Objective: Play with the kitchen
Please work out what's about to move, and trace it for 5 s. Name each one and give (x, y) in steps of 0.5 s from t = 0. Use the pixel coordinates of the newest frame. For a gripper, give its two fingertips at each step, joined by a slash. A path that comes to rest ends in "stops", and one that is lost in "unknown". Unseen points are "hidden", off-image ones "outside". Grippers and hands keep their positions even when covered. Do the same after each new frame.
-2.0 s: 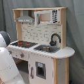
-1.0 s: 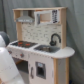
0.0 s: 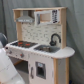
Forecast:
gripper: (8, 48)/(9, 52) (7, 48)/(9, 51) (6, 48)/(10, 50) (6, 47)/(10, 49) (6, 46)/(10, 48) (7, 47)/(12, 49) (10, 48)/(14, 50) (11, 47)/(16, 50) (12, 45)/(17, 48) (11, 42)/(17, 46) (11, 39)/(16, 43)

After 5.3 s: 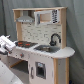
gripper: (10, 37)/(16, 41) (10, 33)/(16, 37) (10, 28)/(16, 33) (11, 22)/(16, 28) (11, 16)/(16, 23) (11, 13)/(17, 21) (14, 11)/(20, 20) (20, 10)/(24, 20) (24, 10)/(28, 21) (26, 12)/(30, 23) (29, 18)/(29, 18)

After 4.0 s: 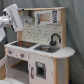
gripper: (24, 10)/(28, 21) (26, 12)/(30, 23) (29, 18)/(29, 18) (30, 20)/(30, 20) (33, 20)/(33, 20) (36, 19)/(36, 19) (39, 18)/(39, 18) (41, 18)/(41, 18) (45, 21)/(45, 21) (47, 23)/(47, 23) (48, 25)/(48, 25)

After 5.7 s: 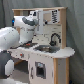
white toy microwave door: (47, 18) (46, 17) (46, 17) (45, 17) (46, 16) (46, 16) (47, 16) stops
gripper: (47, 23)/(47, 23) (45, 22)/(45, 22) (43, 21)/(43, 21) (40, 20)/(40, 20) (39, 19)/(39, 19) (39, 18)/(39, 18) (39, 19)/(39, 19) (38, 14)/(38, 14) (36, 13)/(36, 13) (33, 9)/(35, 17) (30, 11)/(32, 19)

